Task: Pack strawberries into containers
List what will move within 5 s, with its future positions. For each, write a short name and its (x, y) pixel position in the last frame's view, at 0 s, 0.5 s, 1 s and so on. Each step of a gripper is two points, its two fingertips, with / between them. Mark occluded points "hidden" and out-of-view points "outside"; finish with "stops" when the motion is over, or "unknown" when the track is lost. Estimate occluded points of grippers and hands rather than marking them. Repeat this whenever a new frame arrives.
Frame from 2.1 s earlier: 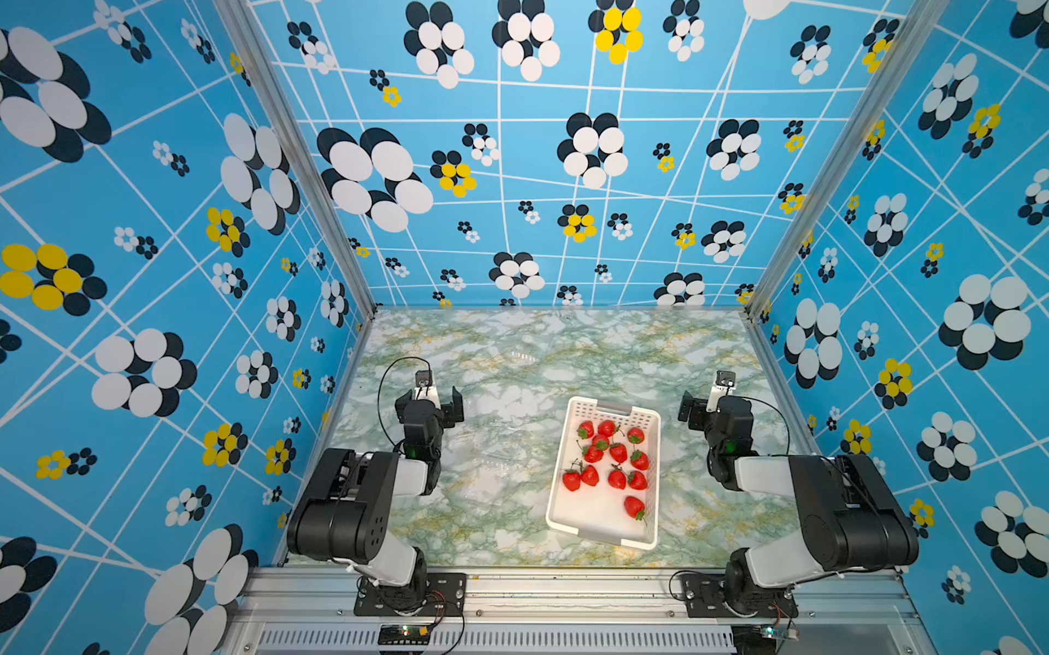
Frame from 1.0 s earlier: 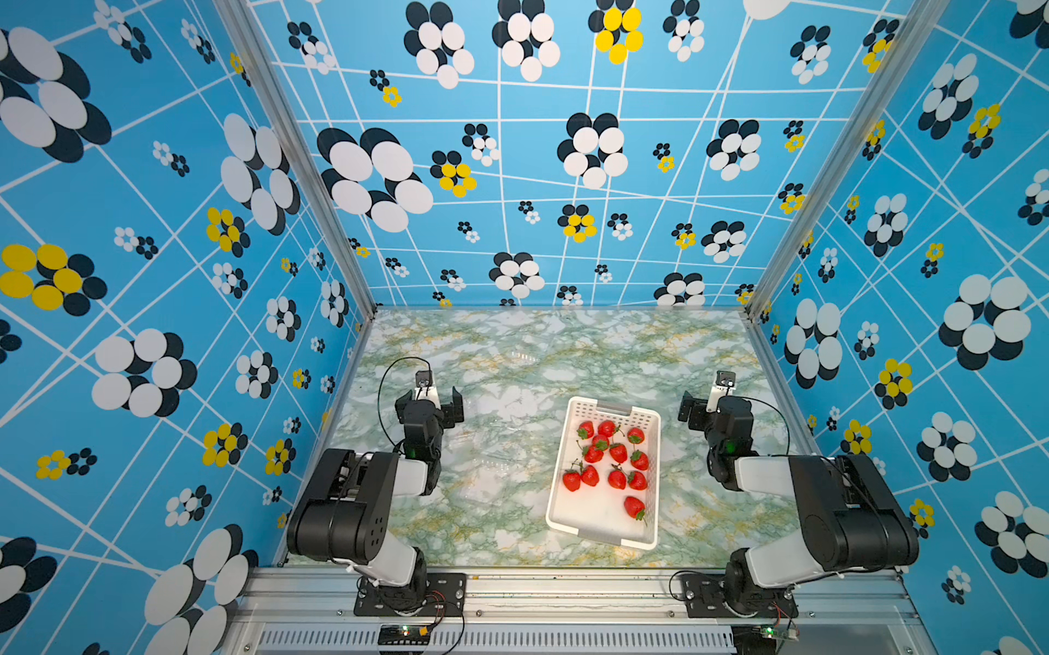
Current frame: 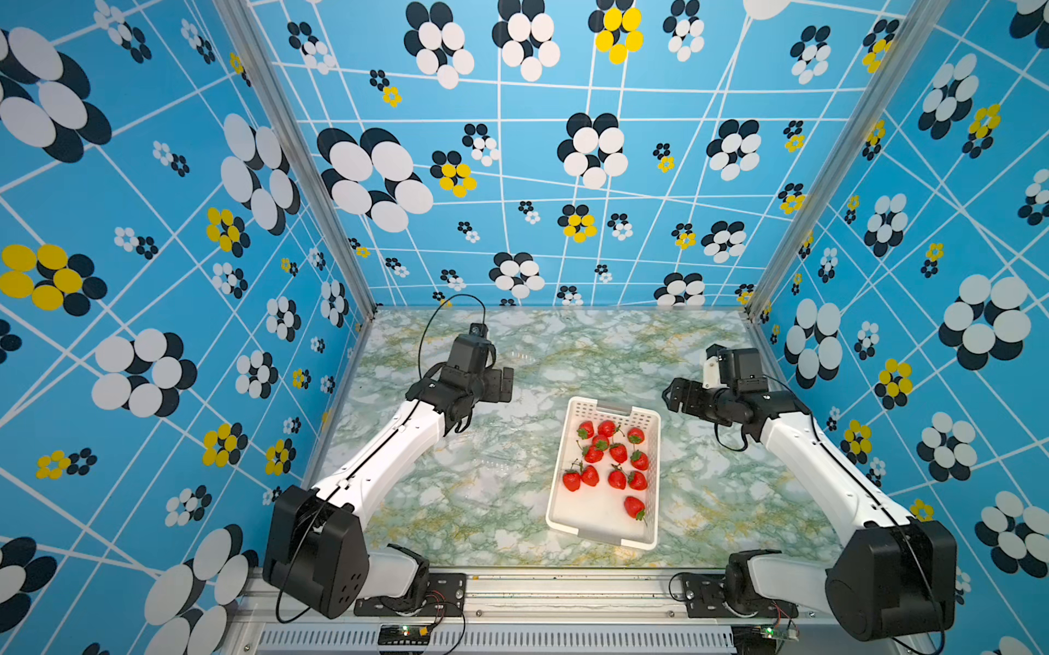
white plastic basket: (605, 472) (605, 472) (605, 472) (605, 471) (602, 460) (596, 420) (603, 373) (597, 365) stops
red strawberry: (616, 478) (616, 478) (616, 478) (616, 477) (615, 468) (609, 431) (615, 388) (610, 379) stops
red strawberry: (590, 475) (590, 475) (590, 475) (590, 475) (587, 466) (580, 426) (590, 377) (588, 367) stops
red strawberry: (572, 480) (572, 480) (572, 480) (572, 479) (569, 470) (564, 430) (574, 380) (571, 370) stops
red strawberry: (618, 452) (618, 452) (618, 452) (618, 451) (614, 442) (607, 405) (615, 362) (611, 354) (606, 354) (606, 354) hidden
red strawberry: (585, 431) (585, 431) (585, 431) (585, 430) (584, 422) (579, 387) (593, 341) stops
red strawberry: (606, 429) (606, 429) (606, 429) (606, 428) (603, 419) (598, 386) (610, 344) (609, 337) (605, 337) (605, 337) hidden
red strawberry: (636, 436) (636, 436) (636, 436) (635, 435) (629, 424) (622, 389) (629, 350) (627, 343) (623, 342) hidden hidden
red strawberry: (600, 444) (600, 444) (600, 444) (600, 443) (597, 434) (591, 398) (601, 352) (599, 344) stops
red strawberry: (592, 454) (592, 454) (592, 454) (591, 453) (589, 445) (585, 410) (597, 362) (594, 354) stops
red strawberry: (639, 460) (639, 460) (639, 460) (639, 459) (635, 449) (627, 412) (633, 368) (628, 361) (624, 360) (624, 360) hidden
red strawberry: (636, 480) (636, 480) (636, 480) (636, 479) (634, 469) (625, 430) (629, 385) (625, 376) stops
red strawberry: (634, 508) (634, 508) (634, 508) (634, 507) (632, 494) (622, 452) (624, 401) (619, 392) stops
left gripper: (511, 372)/(510, 398) (526, 390)/(524, 418) (527, 392)/(524, 421) (521, 392)/(518, 421) (503, 386)/(503, 415) (493, 382)/(495, 412) (492, 375)/(493, 404) (491, 372)/(493, 400) (488, 370)/(490, 398) stops
right gripper: (667, 388)/(669, 408) (656, 434)/(659, 449) (653, 441)/(655, 456) (648, 435)/(652, 449) (637, 418)/(644, 431) (629, 381)/(639, 394) (639, 342)/(647, 354) (633, 338)/(641, 349) (623, 336)/(631, 348) (607, 340)/(617, 351) (595, 365)/(611, 375)

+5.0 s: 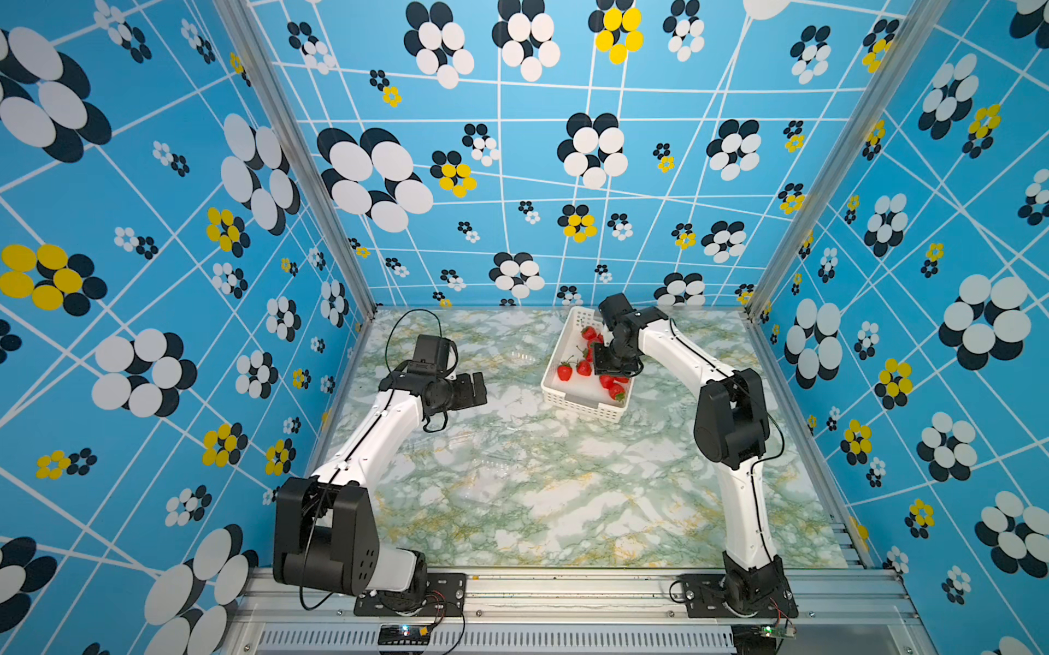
red strawberry: (605, 378) (606, 381) (606, 382) hidden hidden hidden hidden hidden hidden hidden (493, 493)
left gripper: (482, 373)/(487, 401) (483, 373)/(488, 401) (483, 373)/(488, 401) (492, 373)/(498, 398) (507, 374)/(515, 391) (506, 379)/(514, 395) (469, 412)/(481, 425) (452, 423)/(467, 437) (449, 426)/(464, 439) (449, 424)/(464, 437) (459, 410)/(475, 423)
right gripper: (595, 365)/(611, 375) (597, 375)/(615, 381) (597, 377)/(614, 382) (595, 371)/(611, 376) (589, 362)/(604, 367) (547, 384)/(560, 391) (493, 445)/(505, 454) (486, 470)/(499, 478) (483, 485)/(497, 492) (482, 484)/(499, 491) (498, 449)/(512, 458)

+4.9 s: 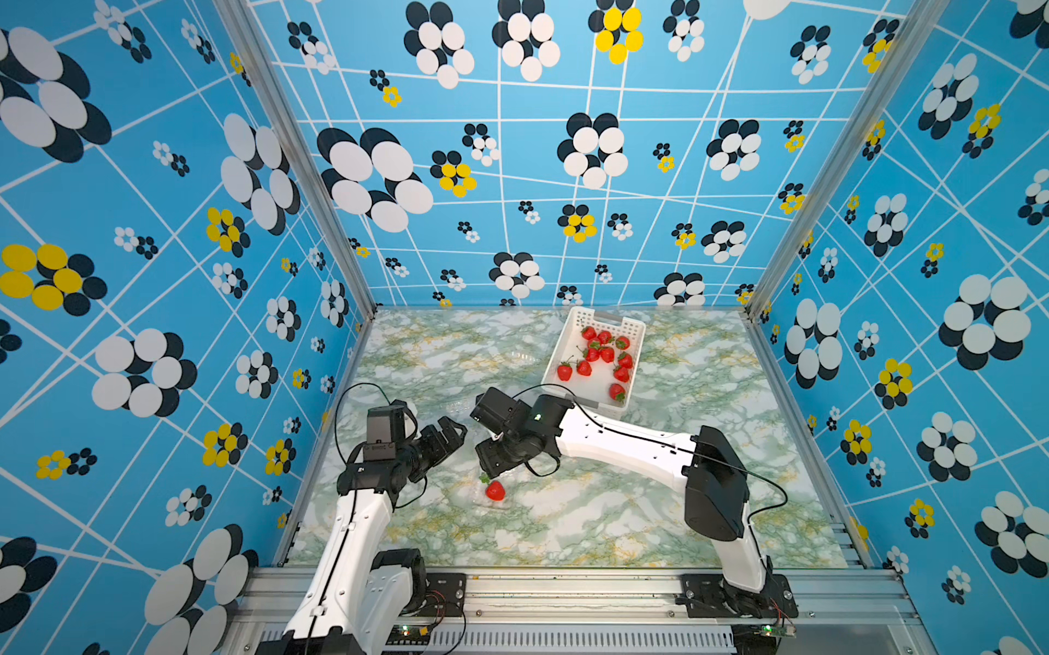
red strawberry: (584, 368) hidden (584, 368) (584, 368) (584, 368) hidden hidden hidden (528, 430) (505, 465) hidden
left gripper: (449, 418)/(465, 431) (498, 378)/(513, 393) (530, 361)/(544, 376) (534, 357)/(547, 373) (534, 357)/(547, 373) (534, 357)/(547, 373) (532, 356)/(545, 372) (507, 356)/(521, 372) (462, 377)/(477, 390) (456, 393)/(473, 406) (458, 401)/(476, 414)
right gripper: (482, 467)/(497, 477) (561, 378)/(575, 386) (578, 362)/(593, 368) (575, 364)/(591, 369) (574, 367)/(590, 372) (575, 367)/(590, 372) (578, 368)/(592, 373) (571, 371)/(585, 378) (523, 428)/(537, 438) (497, 465)/(512, 476) (493, 477)/(508, 487)

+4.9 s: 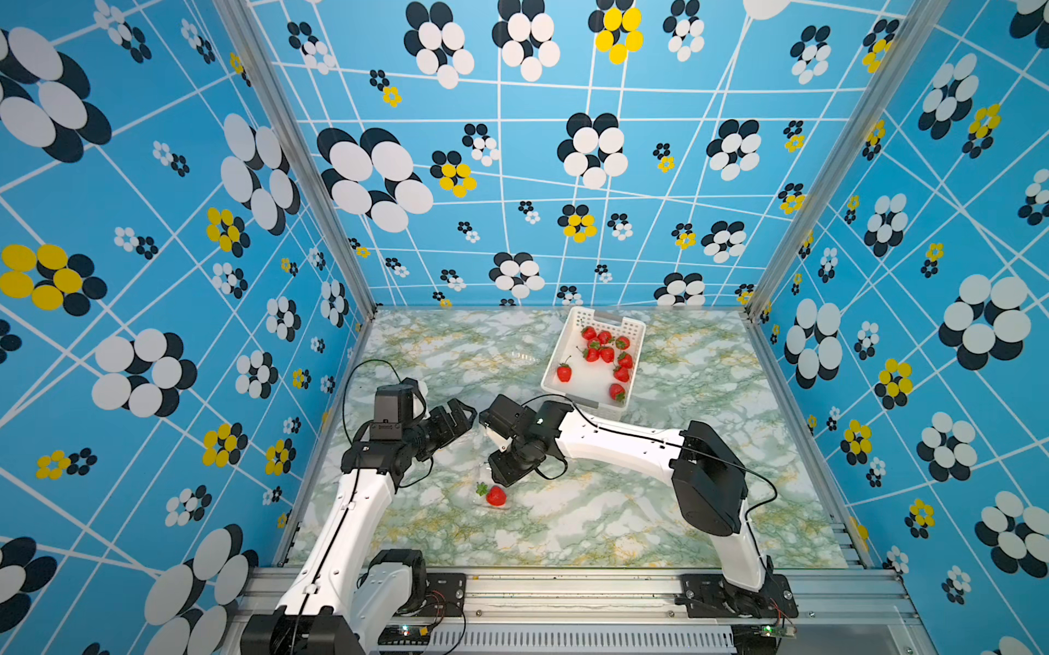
left gripper: (457, 400)/(475, 413) (459, 406)/(477, 419) (459, 406)/(477, 419) (459, 406)/(477, 419) (503, 378)/(519, 394) (531, 361)/(546, 377) (534, 358)/(547, 375) (531, 356)/(544, 373) (527, 355)/(541, 372) (510, 362)/(526, 379) (478, 378)/(496, 392)
right gripper: (493, 477)/(508, 486) (493, 480)/(508, 488) (492, 481)/(508, 489) (492, 481)/(510, 488) (536, 409)/(553, 415) (560, 365)/(576, 372) (555, 366)/(572, 372) (555, 370)/(572, 375) (555, 372)/(571, 377) (545, 384)/(559, 390) (517, 414)/(531, 422)

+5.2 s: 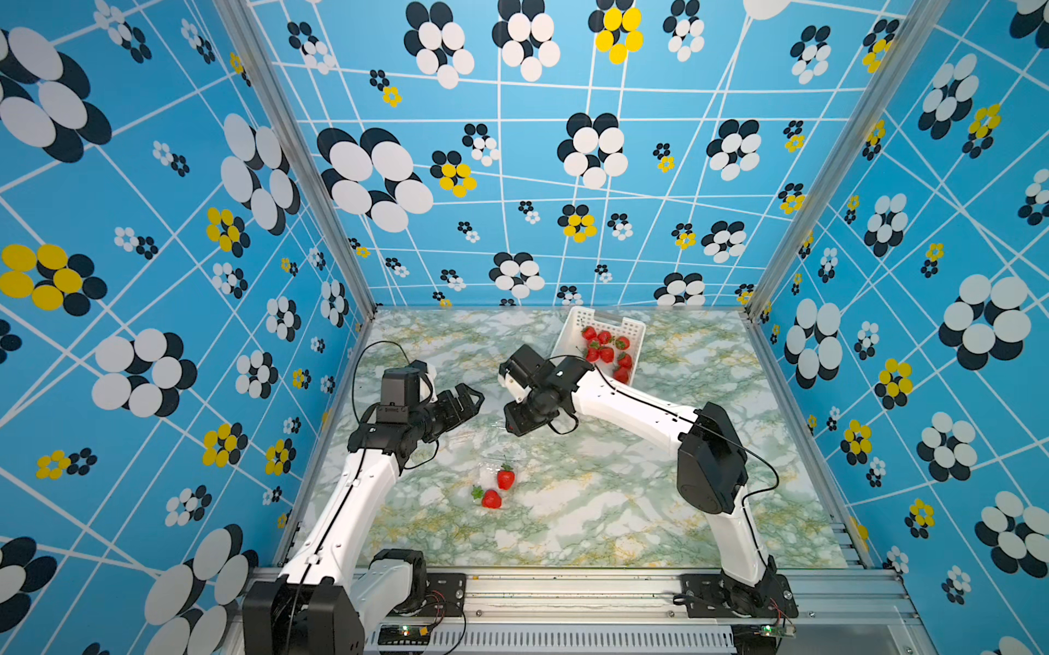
left gripper: (465, 385)/(483, 398) (457, 396)/(475, 409) (449, 407)/(467, 421) (445, 414)/(463, 427) (447, 413)/(465, 426) (449, 411)/(467, 424) (485, 387)/(501, 401) (530, 356)/(544, 373) (549, 344)/(563, 362) stops
right gripper: (506, 426)/(520, 436) (497, 446)/(511, 455) (488, 466)/(502, 475) (484, 472)/(498, 481) (488, 458)/(503, 469) (492, 443)/(507, 456) (531, 407)/(547, 417) (579, 365)/(597, 372) (598, 350)/(616, 354) stops

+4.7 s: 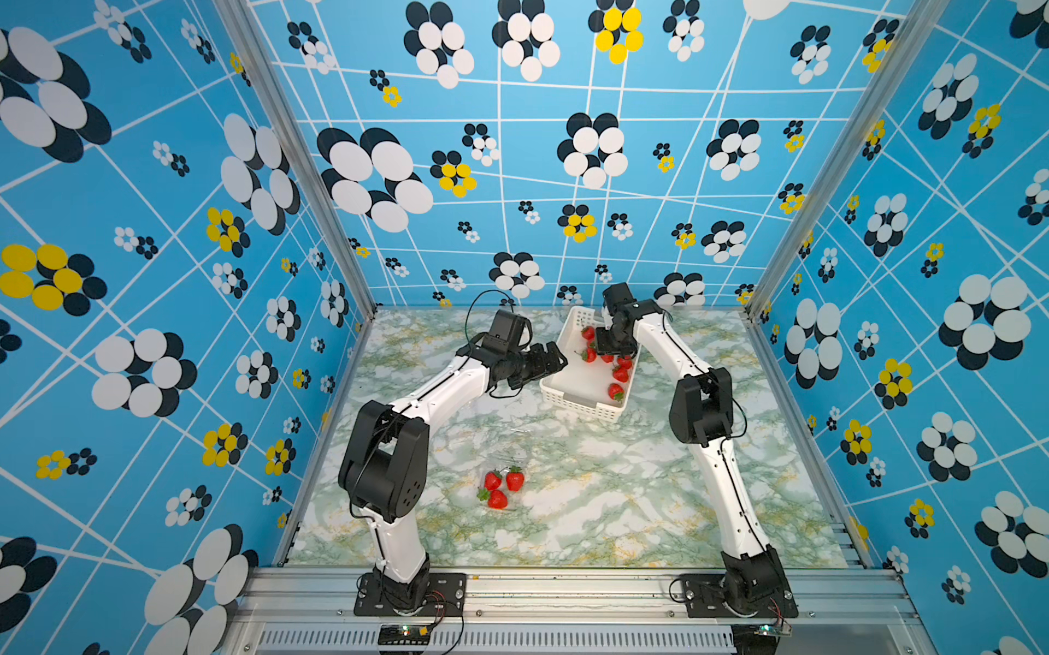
red strawberry: (606, 354) (606, 354) (609, 350) (611, 346) hidden hidden hidden hidden (510, 496) stops
left gripper: (554, 344)/(567, 362) (554, 344)/(567, 362) (542, 346)/(556, 363) (520, 352)/(535, 368) (479, 375)/(495, 389) (473, 394)/(490, 409) (472, 404)/(488, 419) (471, 410)/(488, 425) (470, 411)/(487, 426) (471, 415)/(490, 429) (481, 438)/(499, 457)
right gripper: (597, 352)/(616, 355) (598, 353)/(615, 357) (601, 348)/(617, 353) (591, 355)/(607, 362) (538, 414)/(551, 422) (514, 461)/(528, 470) (504, 481)/(518, 491) (500, 490)/(515, 499) (499, 489)/(516, 497) (504, 465)/(521, 476) (518, 439)/(533, 450)

